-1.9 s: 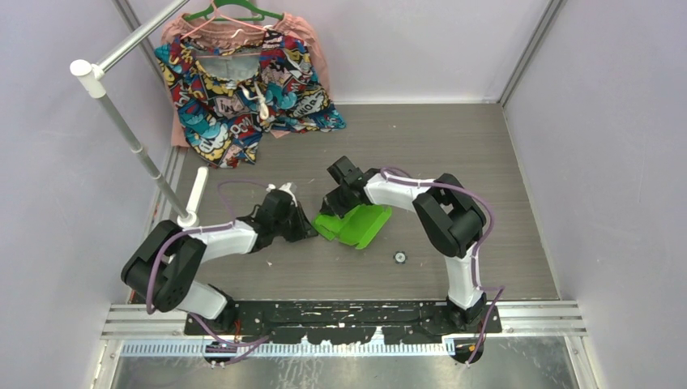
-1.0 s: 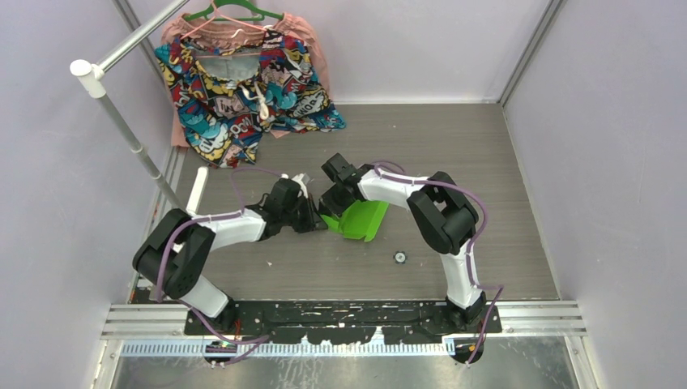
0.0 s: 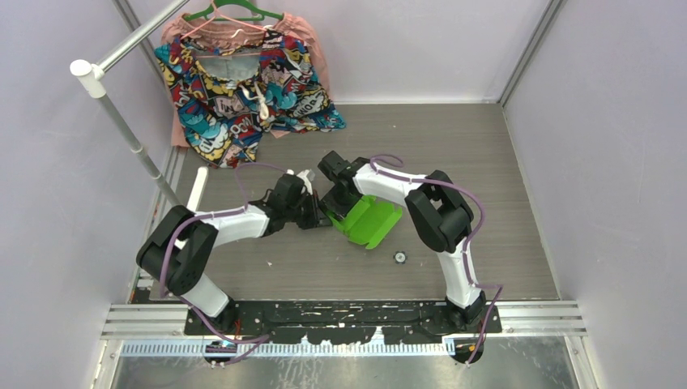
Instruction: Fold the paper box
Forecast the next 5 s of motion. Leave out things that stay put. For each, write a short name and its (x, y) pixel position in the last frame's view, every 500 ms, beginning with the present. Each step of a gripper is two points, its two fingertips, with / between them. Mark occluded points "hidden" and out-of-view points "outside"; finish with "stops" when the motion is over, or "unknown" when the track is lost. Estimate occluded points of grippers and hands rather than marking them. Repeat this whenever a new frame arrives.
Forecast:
green paper box: (365, 218) (368, 218) (372, 218) (374, 219) (375, 221) (375, 222) (376, 223) (378, 224) (378, 222) (373, 227) (364, 235)
robot's left gripper: (330, 222)/(330, 222) (331, 217)/(332, 217) (331, 216)/(332, 216) (328, 210)/(329, 210) (320, 218)/(321, 218) (328, 235)/(329, 235) (338, 222)/(339, 222) (342, 218)/(343, 218) (345, 201)/(346, 201) (343, 194)/(344, 194) (312, 185)/(315, 184)
robot's right gripper: (324, 215)/(332, 221) (328, 212)/(338, 220) (336, 201)/(347, 210) (345, 166)/(362, 177) (383, 186)/(399, 195) (388, 172)/(401, 180) (379, 182)/(390, 189) (381, 180)/(395, 191) (390, 179)/(399, 190) (389, 189)/(398, 197) (375, 209)/(385, 213)

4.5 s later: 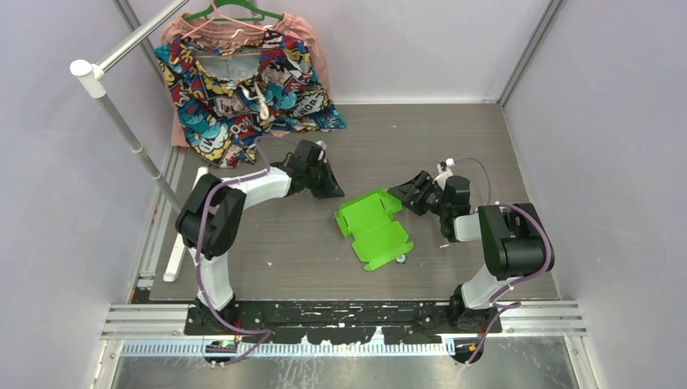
green paper box: (372, 228) (363, 235) (354, 243) (350, 242) (349, 234) (345, 239) (345, 241) (344, 241) (344, 240) (344, 244) (354, 243)
robot's left gripper: (341, 193)/(342, 193) (310, 187)/(314, 185) (297, 228)/(299, 227) (314, 234)/(315, 233) (318, 227)/(319, 227) (318, 229)/(320, 229) (322, 221)/(323, 220) (317, 216)/(320, 214) (324, 214)/(327, 213) (327, 218)/(329, 217) (328, 220)/(329, 220)
robot's right gripper: (389, 190)/(398, 198) (375, 209)/(384, 214) (371, 220)/(380, 223) (367, 220)/(374, 222) (366, 220)/(370, 221) (368, 227)/(372, 228) (370, 235)/(375, 236) (371, 239)/(375, 240) (369, 240)/(374, 241) (367, 243)/(370, 242) (366, 226)/(392, 223)

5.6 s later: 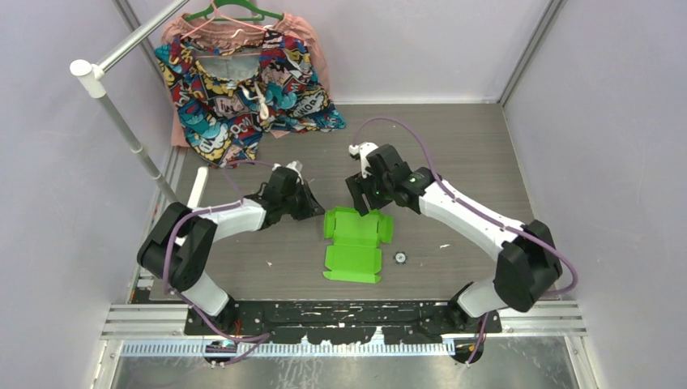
green paper box: (355, 243) (355, 243) (355, 243) (353, 244) (336, 241) (328, 239) (325, 239) (321, 239) stops
robot's left gripper: (323, 211)/(324, 211) (316, 209)/(317, 208) (312, 208)/(313, 208) (310, 208)/(311, 207) (308, 209)/(310, 208) (302, 208)/(303, 207) (301, 207)/(302, 207) (315, 195)/(316, 194) (316, 203)/(316, 203) (314, 216)/(314, 216) (314, 218)/(315, 218)
robot's right gripper: (357, 207)/(376, 195) (350, 204)/(364, 187) (348, 212)/(359, 197) (352, 216)/(357, 209) (352, 217)/(352, 217) (349, 222)/(350, 221) (347, 222)/(348, 222) stops

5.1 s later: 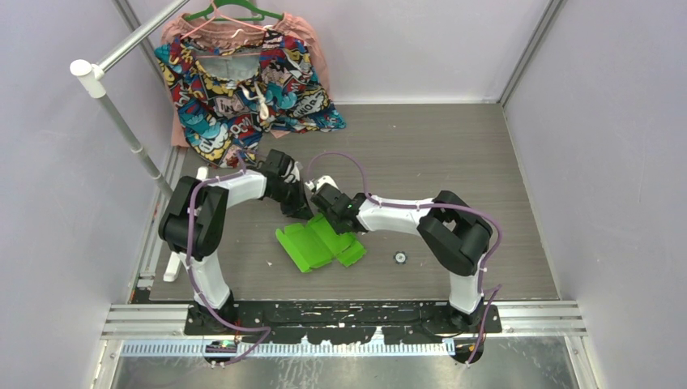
green paper box: (319, 242) (318, 239) (320, 233) (320, 231) (321, 230) (326, 228) (332, 227) (336, 227) (340, 226) stops
robot's left gripper: (313, 218)/(314, 218) (302, 211)/(303, 211) (280, 222)/(280, 222) (272, 228)/(273, 227) (285, 244)/(286, 243) (304, 229)/(305, 229) (312, 220)/(313, 220) (321, 222)/(322, 222) (326, 220)/(327, 220) stops

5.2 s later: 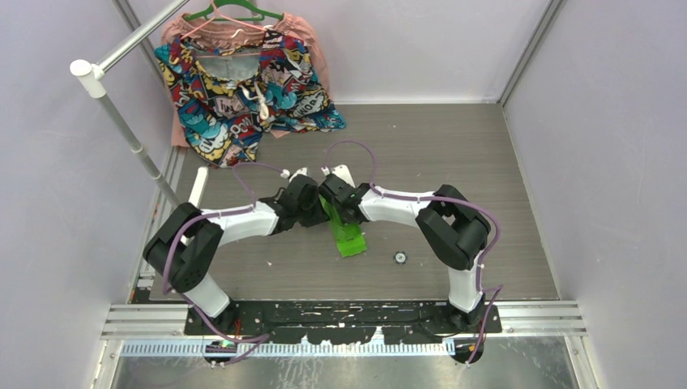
green paper box: (342, 225) (332, 229) (324, 234) (321, 238) (320, 239) (319, 242) (318, 243) (317, 245) (318, 240) (320, 235) (321, 231)
robot's left gripper: (328, 218)/(328, 217) (308, 222)/(308, 222) (293, 204)/(294, 204) (299, 193)/(300, 193) (313, 204)/(316, 202) (318, 212)/(320, 211) (317, 214)/(319, 213) (320, 216)/(324, 213) (318, 216)/(323, 214) (283, 185)/(288, 184) (263, 229)/(267, 227)
robot's right gripper: (352, 216)/(353, 215) (341, 222)/(342, 221) (341, 223)/(342, 223) (343, 227)/(344, 226) (342, 227)/(343, 227) (341, 227)/(342, 227) (341, 226)/(341, 225) (341, 226)/(342, 225) (341, 226)/(342, 225) (342, 224)/(342, 224) (347, 220)/(348, 219)

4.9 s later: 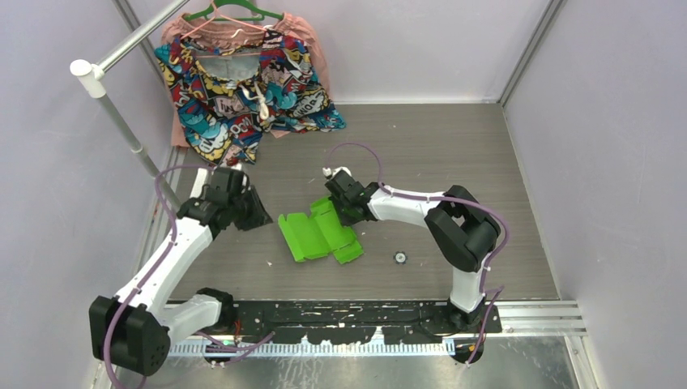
green paper box: (321, 231) (321, 230) (321, 230) (321, 230) (321, 230) (327, 228) (336, 227) stops
robot's left gripper: (266, 221)/(271, 219) (268, 237)/(271, 235) (282, 232)/(284, 231) (273, 228)/(276, 226) (275, 245)/(277, 244) (305, 240)/(306, 239) (321, 223)/(322, 223) stops

